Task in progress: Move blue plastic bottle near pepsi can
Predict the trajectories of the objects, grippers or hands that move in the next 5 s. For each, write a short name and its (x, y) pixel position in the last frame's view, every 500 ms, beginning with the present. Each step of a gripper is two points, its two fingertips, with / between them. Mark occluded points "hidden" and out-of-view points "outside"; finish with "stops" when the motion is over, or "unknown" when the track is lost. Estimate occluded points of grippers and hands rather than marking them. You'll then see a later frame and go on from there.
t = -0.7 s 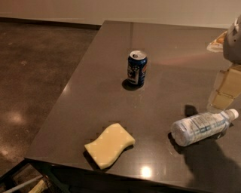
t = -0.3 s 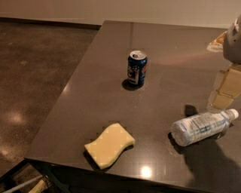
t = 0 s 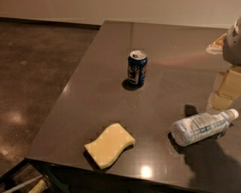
clear plastic bottle with blue and white label: (203, 127) (203, 127) (203, 127) (203, 127) (203, 127) (203, 127) (202, 124) (201, 119) (194, 111) (185, 102) (180, 96)
robot gripper: (207, 50)/(212, 112) (202, 65)/(215, 128) (198, 80)/(220, 146) (194, 92)/(223, 161) (185, 96)/(217, 161) (184, 100)/(211, 152) (185, 101)/(206, 141) (187, 103)/(201, 129) (182, 98)/(193, 119) (172, 91)/(183, 110) (168, 85)/(178, 104)

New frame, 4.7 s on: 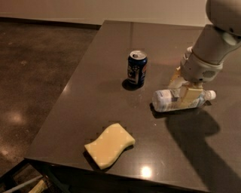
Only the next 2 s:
clear plastic bottle with blue and white label: (182, 100) (179, 95) (176, 90) (174, 86) (173, 86)
robot gripper: (169, 88)/(180, 107) (167, 84)/(177, 102) (165, 79)/(173, 97) (163, 73)/(172, 95) (161, 66)/(174, 101)

